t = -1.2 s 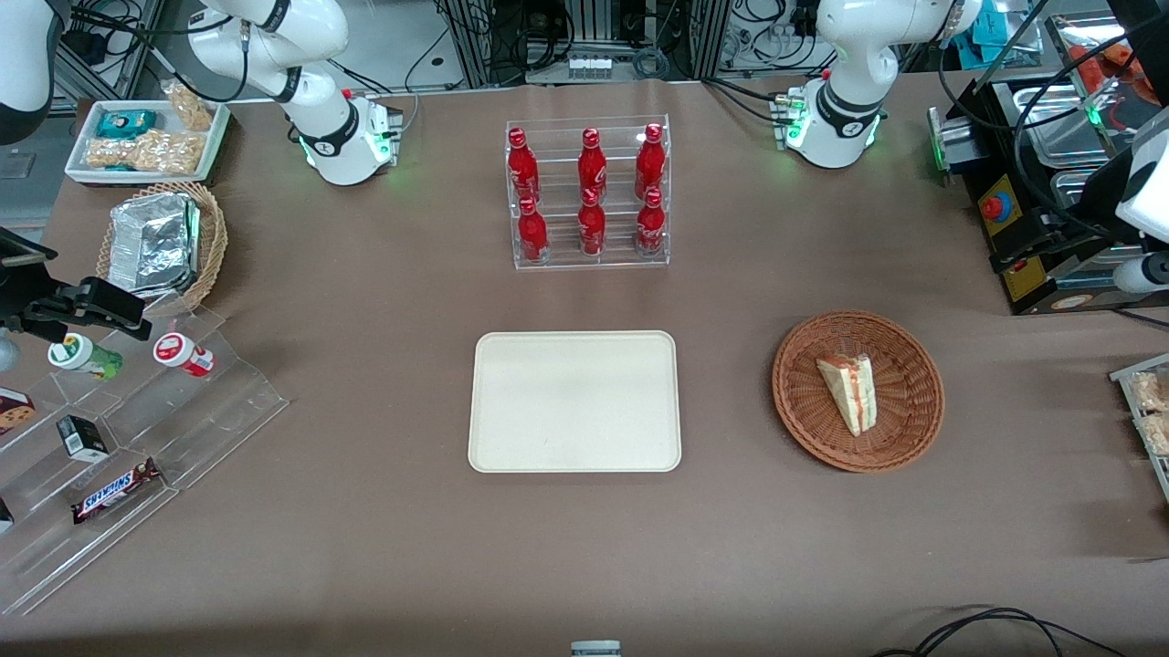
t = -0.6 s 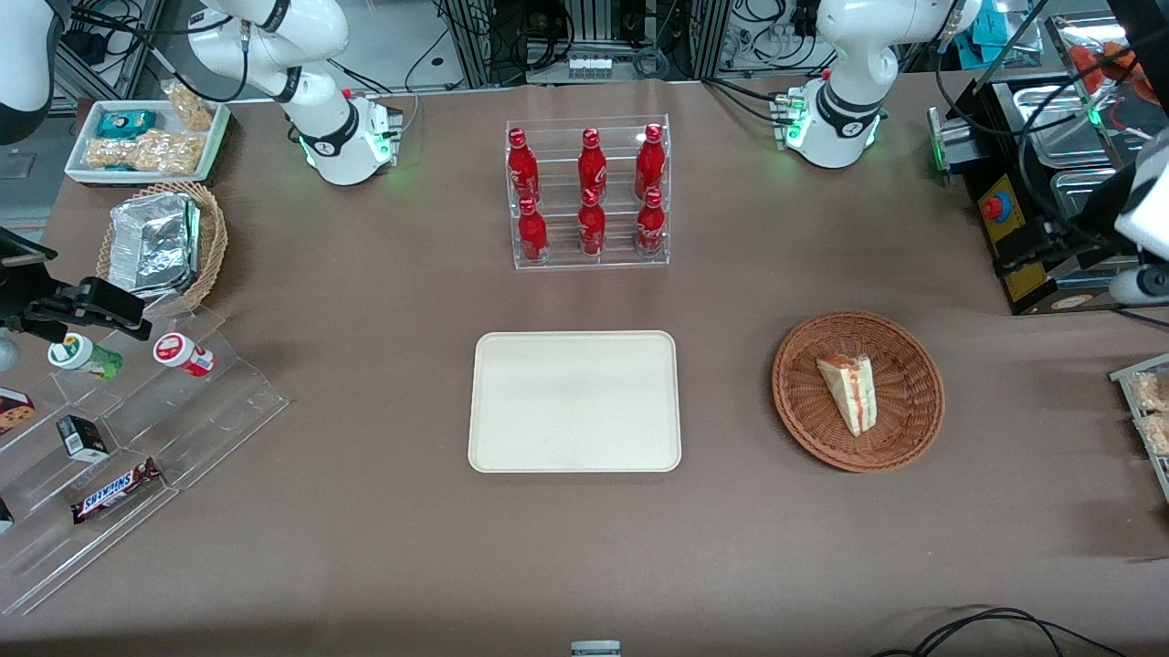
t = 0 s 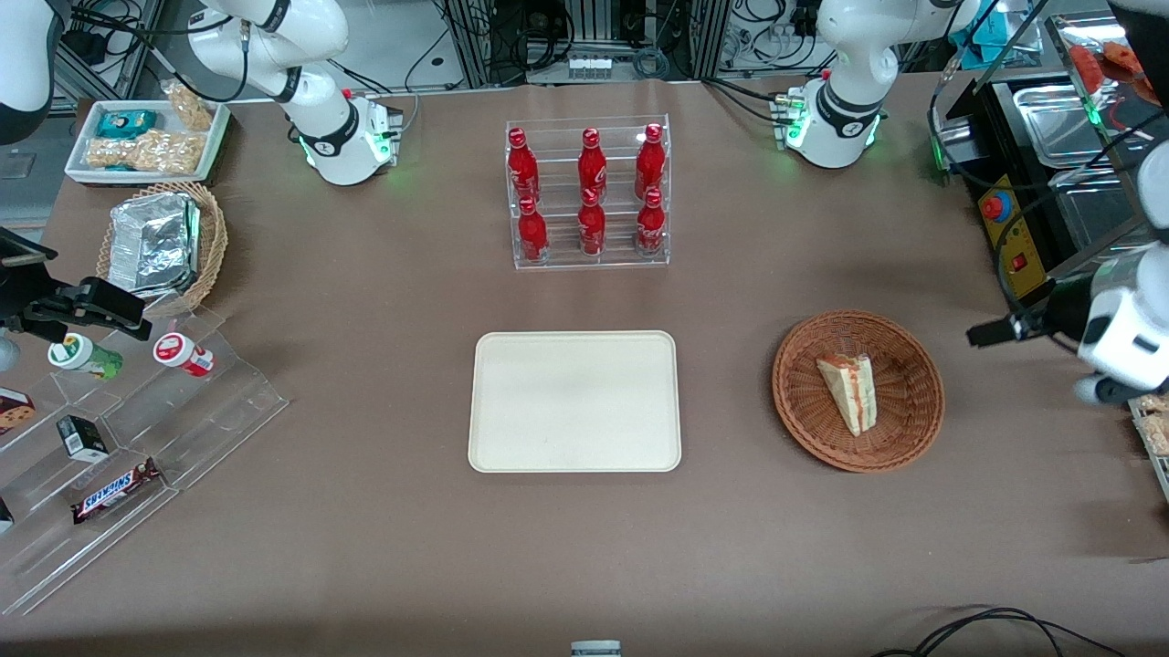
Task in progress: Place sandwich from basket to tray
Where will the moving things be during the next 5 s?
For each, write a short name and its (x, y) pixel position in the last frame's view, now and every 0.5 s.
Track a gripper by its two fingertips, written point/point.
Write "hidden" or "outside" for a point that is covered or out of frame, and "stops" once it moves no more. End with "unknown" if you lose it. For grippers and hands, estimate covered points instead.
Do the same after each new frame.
triangular sandwich: (849, 391) (849, 391) (849, 391) (849, 391) (849, 391) (836, 388) (782, 376) (681, 393) (597, 403) (574, 396) (574, 396)
gripper: (971, 339)/(1032, 323) (917, 396)/(963, 375) (867, 398)/(909, 378) (847, 394)/(889, 375) (831, 388)/(872, 369) (843, 382)/(857, 375) (794, 359)/(803, 357) (647, 361)/(655, 360) (589, 383)/(598, 381) (561, 382)/(598, 378) (617, 389)/(673, 375)

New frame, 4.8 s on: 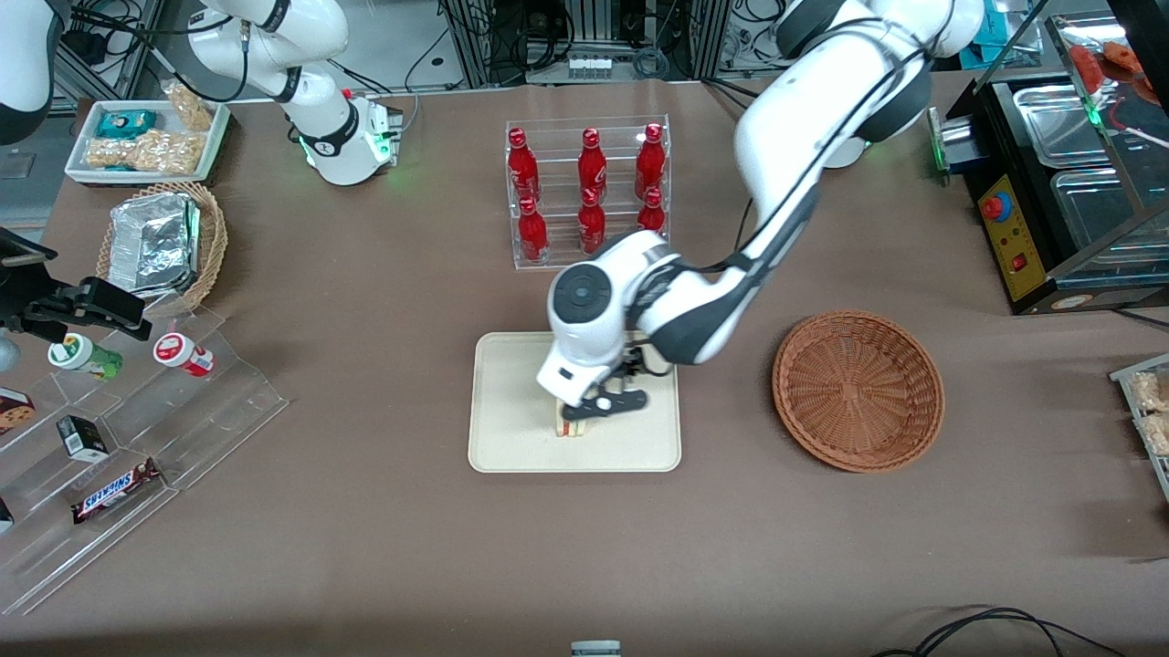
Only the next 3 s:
gripper: (577, 389)/(628, 379) (758, 359)/(824, 343) (983, 304)/(1055, 284) (992, 229)/(1064, 206) (988, 234)/(1063, 218) (994, 227)/(1070, 211) (972, 231)/(1053, 218)

